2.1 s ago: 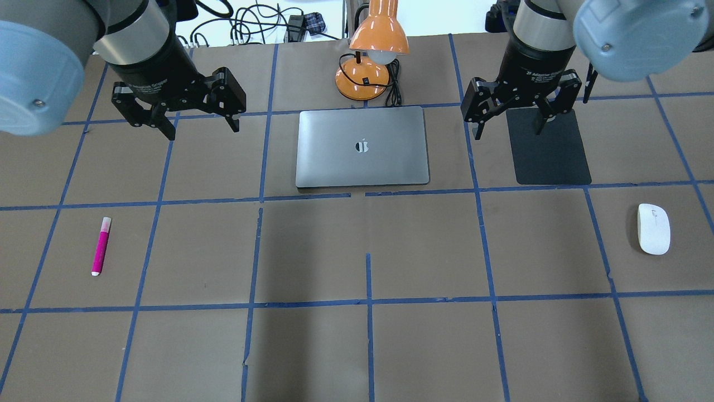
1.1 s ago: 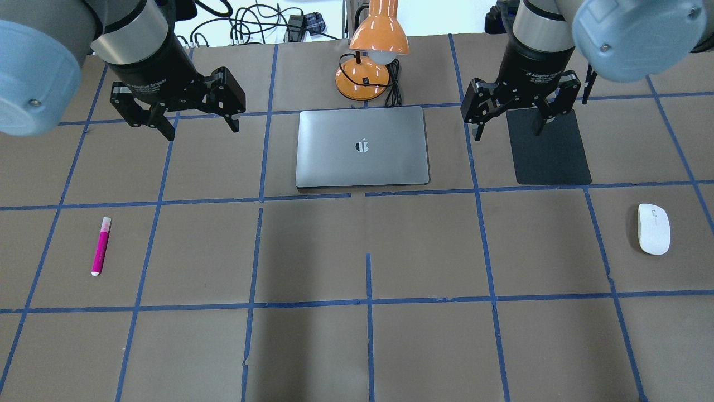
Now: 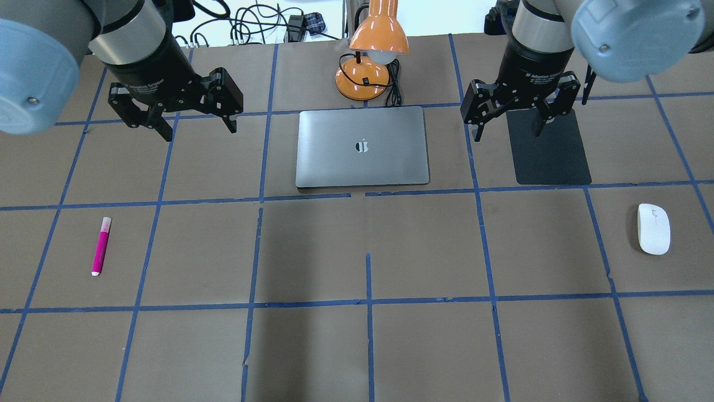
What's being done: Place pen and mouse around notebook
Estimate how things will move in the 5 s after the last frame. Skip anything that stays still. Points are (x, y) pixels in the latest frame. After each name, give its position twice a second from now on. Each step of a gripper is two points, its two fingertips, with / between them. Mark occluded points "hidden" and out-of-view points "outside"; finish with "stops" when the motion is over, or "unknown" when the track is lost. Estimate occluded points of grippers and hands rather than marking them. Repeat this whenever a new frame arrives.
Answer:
white computer mouse: (654, 229) (654, 229) (654, 229) (654, 229) (654, 229) (654, 229) (654, 229) (650, 220) (646, 211) (626, 190) (561, 137)
robot's left gripper: (174, 136)/(232, 128) (170, 139)/(228, 132) (112, 146)/(172, 141) (25, 151)/(84, 149) outside/(33, 216) (44, 251)/(83, 252) (63, 255)/(100, 253) (72, 258)/(109, 253) (81, 261)/(112, 256) (94, 259)/(102, 258) (91, 248)/(99, 248)
robot's right gripper: (477, 137)/(531, 133) (480, 139)/(534, 135) (494, 146)/(547, 143) (551, 169)/(598, 169) (605, 207)/(651, 212) (623, 218)/(668, 222) (632, 227)/(677, 230) (630, 229)/(673, 232) (635, 231)/(664, 233) (613, 192)/(642, 192) (542, 139)/(568, 137)

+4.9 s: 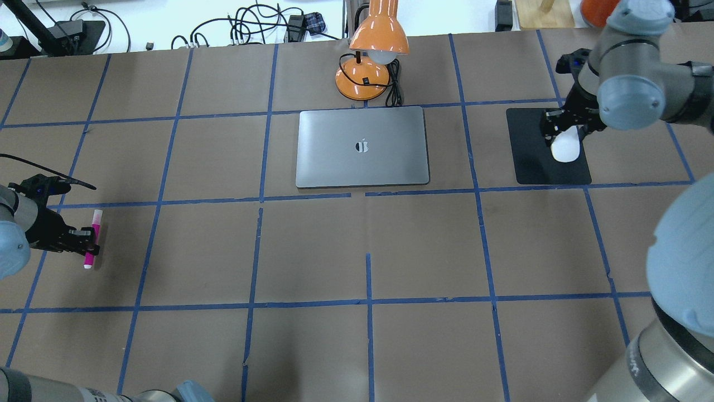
pink pen: (93, 239) (138, 204) (192, 183) (230, 189) (291, 218) (343, 230) (367, 229) (370, 233) stops
white computer mouse: (566, 138) (540, 132) (541, 138) stops
robot's left gripper: (91, 251)/(98, 251) (140, 212)/(147, 213) (187, 196)/(195, 195) (229, 201)/(236, 196) (303, 226)/(306, 219) (357, 240)/(357, 233) (382, 231)/(383, 224) (381, 238)/(381, 231) (379, 244)/(380, 237) (379, 247)/(382, 220) (346, 238)/(374, 206)
robot's right gripper: (550, 143)/(576, 141) (523, 138)/(548, 136) (527, 143)/(551, 141) (527, 134)/(566, 130) (509, 124)/(553, 116) (498, 131)/(548, 121) (506, 137)/(563, 127) (490, 117)/(546, 109) (477, 113)/(533, 106) stops

